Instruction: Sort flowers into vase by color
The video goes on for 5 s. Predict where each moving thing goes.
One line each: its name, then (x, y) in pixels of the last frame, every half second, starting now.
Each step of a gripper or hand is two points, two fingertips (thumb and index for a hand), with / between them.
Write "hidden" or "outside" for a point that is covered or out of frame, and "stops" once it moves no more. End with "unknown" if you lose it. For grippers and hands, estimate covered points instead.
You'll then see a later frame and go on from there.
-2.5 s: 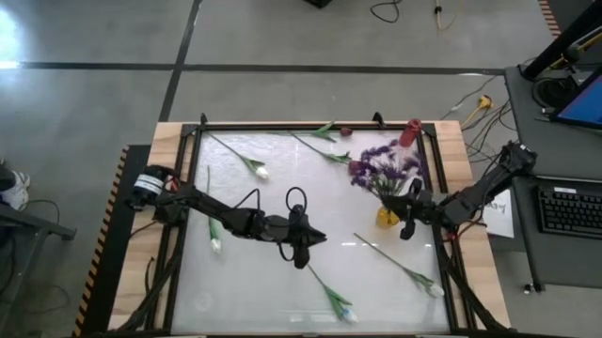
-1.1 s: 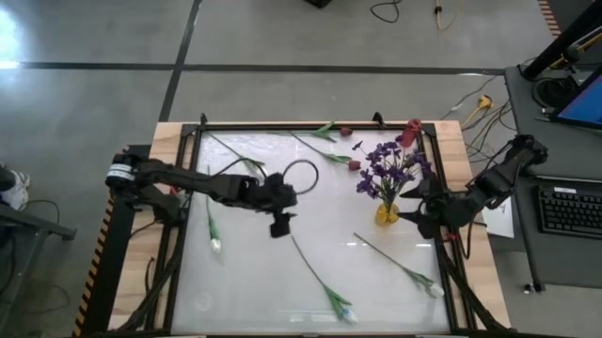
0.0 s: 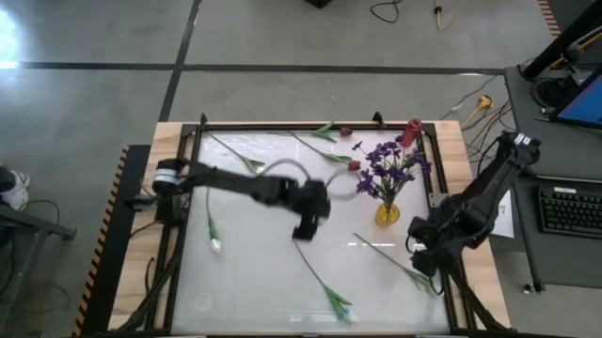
hand on the left: outside outside (303, 330)/(311, 319) (297, 333)/(305, 323) (292, 336)/(300, 329) (279, 325)/(285, 315) (262, 309)/(268, 297) (264, 310)/(270, 298) (265, 310)/(273, 299) (266, 315)/(274, 304) (267, 321)/(276, 311)
robot's left gripper: (324, 207)/(321, 220) (325, 151)/(326, 162) (326, 152)/(324, 160) (325, 155)/(325, 159) (324, 154)/(324, 156) (309, 137)/(309, 137) (299, 129)/(300, 136) (302, 137)/(302, 144) (306, 131)/(306, 137) (304, 136)/(304, 141) (306, 137)/(306, 141)
robot's right gripper: (412, 262)/(417, 246) (400, 280)/(406, 264) (392, 288)/(398, 272) (389, 294)/(394, 277) (389, 294)/(394, 278) (388, 291)/(393, 275) (386, 289)/(392, 273) (386, 286)/(393, 269) (386, 282)/(393, 266) stops

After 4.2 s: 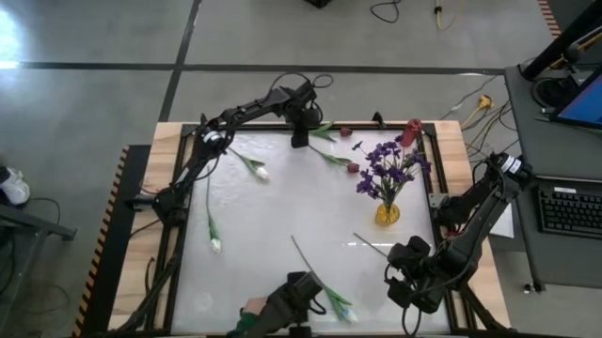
red tulip: (318, 134) (313, 138) (309, 141) (308, 141) (306, 143) (303, 144) (325, 202) (361, 246) (366, 251) (361, 246) (365, 244)
hand on the left: (265, 311)/(274, 300) (266, 317)/(275, 307) (268, 322)/(276, 312) (269, 324)/(277, 314) outside outside outside outside outside outside outside
robot's left gripper: (306, 132)/(306, 138) (299, 143)/(299, 147) (308, 138)/(308, 142) (301, 141)/(302, 147) (301, 139)/(301, 139) (296, 143)/(296, 143) (312, 209)/(312, 209) (352, 253)/(352, 253) (357, 253)/(357, 253) (353, 248)/(353, 248) (354, 245)/(354, 245)
robot's right gripper: (386, 282)/(393, 265) (386, 282)/(393, 265) (387, 280)/(394, 263) (387, 280)/(394, 263) (387, 277)/(393, 259) (405, 288)/(409, 270) (386, 286)/(390, 269) (357, 264)/(366, 248) (357, 257)/(365, 243) (357, 249)/(367, 233) (352, 237)/(359, 229)

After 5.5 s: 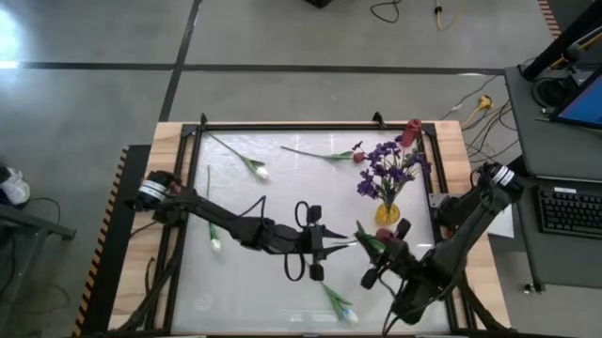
red tulip: (373, 242) (411, 207) (419, 192) (412, 198) (402, 207) (391, 217) (394, 222) stops
red tulip: (329, 155) (329, 155) (329, 155) (329, 155) (329, 155) (329, 155) (329, 155) (329, 150) (326, 161) (321, 182) (318, 200)
hand on the left: outside outside outside outside outside (262, 336)/(270, 332) (247, 331)/(255, 322) (240, 334)/(248, 326) outside outside outside
robot's left gripper: (347, 238)/(348, 244) (329, 227)/(330, 239) (330, 223)/(332, 235) (331, 186)/(332, 197) (322, 154)/(322, 167) (301, 149)/(301, 158) (286, 140)/(286, 148) (282, 152)/(282, 153) (274, 174)/(274, 174) (271, 216)/(272, 217) (319, 198)/(321, 208)
robot's right gripper: (359, 232)/(359, 232) (399, 199)/(399, 199) (406, 190)/(406, 190) (403, 198)/(404, 197) (401, 213)/(407, 204) (402, 219)/(410, 200) stops

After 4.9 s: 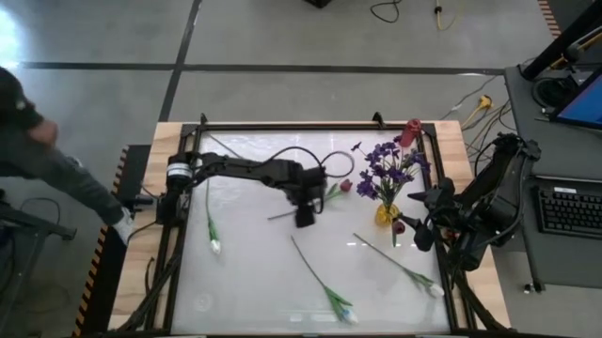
red tulip: (318, 200) (317, 198) (313, 200) (304, 208) (319, 235) (345, 268) (359, 274) (374, 269) (389, 264) (411, 227) (430, 183)
robot's left gripper: (307, 204)/(308, 213) (319, 191)/(323, 200) (315, 196)/(315, 197) (300, 197)/(300, 197) (323, 238)/(323, 238) (351, 273)/(351, 273) (358, 277)/(358, 277) (359, 275)/(359, 275) (345, 256)/(344, 264) (323, 238)/(324, 249) (323, 238)/(324, 249)
robot's right gripper: (399, 215)/(408, 198) (398, 219)/(407, 201) (405, 230)/(412, 212) (432, 258)/(439, 241) (390, 277)/(393, 260) (363, 279)/(369, 261) (358, 282)/(364, 262) (356, 270)/(358, 265) (365, 265)/(365, 265) (424, 211)/(424, 211) (419, 196)/(419, 196)

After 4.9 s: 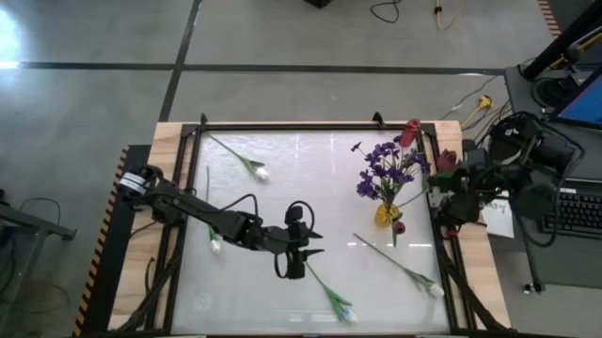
red tulip: (433, 179) (417, 198) (412, 200) (406, 202) (409, 206) (413, 212) (415, 223) stops
white tulip: (328, 288) (328, 288) (328, 288) (328, 288) (328, 288) (328, 288) (329, 288) (330, 287) (331, 278) (329, 245) (326, 231)
hand on the right: outside outside outside outside outside outside (32, 266)/(42, 273) (91, 172)/(94, 181) (150, 99)/(147, 110) (221, 72)/(214, 82) (322, 42)/(314, 50)
robot's left gripper: (323, 238)/(323, 249) (324, 235)/(325, 246) (325, 233)/(325, 244) (328, 233)/(329, 245) (328, 241)/(328, 253) (323, 261)/(319, 277) (326, 287)/(319, 299) (330, 281)/(326, 288) (324, 278)/(324, 278) (331, 239)/(331, 239) (322, 224)/(322, 224)
robot's right gripper: (422, 193)/(422, 193) (413, 200)/(413, 200) (407, 197)/(407, 197) (403, 203)/(404, 202) (407, 213)/(410, 204) (424, 228)/(426, 210) (431, 228)/(432, 211) (427, 230)/(428, 212) (427, 230)/(428, 213) (420, 235)/(416, 214) (369, 248)/(372, 219)

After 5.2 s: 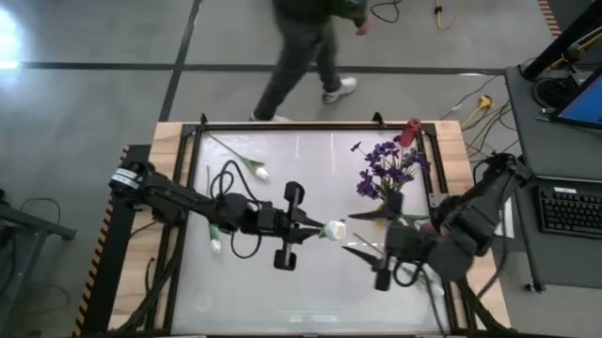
white tulip: (325, 232) (322, 235) (321, 238) (359, 127) (395, 53) (416, 60) (418, 70) (416, 77) (415, 84) (413, 88) (409, 97)
hand on the right: (368, 26)/(361, 34) (428, 21)/(418, 28) outside outside outside outside outside outside outside outside outside
robot's left gripper: (327, 229)/(327, 229) (329, 232)/(329, 232) (329, 233)/(329, 237) (305, 209)/(306, 225) (302, 183)/(306, 196) (314, 176)/(317, 188) (313, 174)/(316, 187) (311, 173)/(315, 185) (311, 173)/(314, 185) (311, 175)/(314, 188) (311, 179)/(314, 191)
robot's right gripper: (346, 241)/(351, 213) (325, 235)/(328, 222) (323, 228)/(324, 228) (355, 130)/(355, 129) (399, 38)/(399, 38) (413, 55)/(413, 55) (416, 69)/(416, 69) (415, 73)/(415, 73) (416, 74)/(416, 74) (413, 80)/(413, 80) (411, 88)/(411, 88)

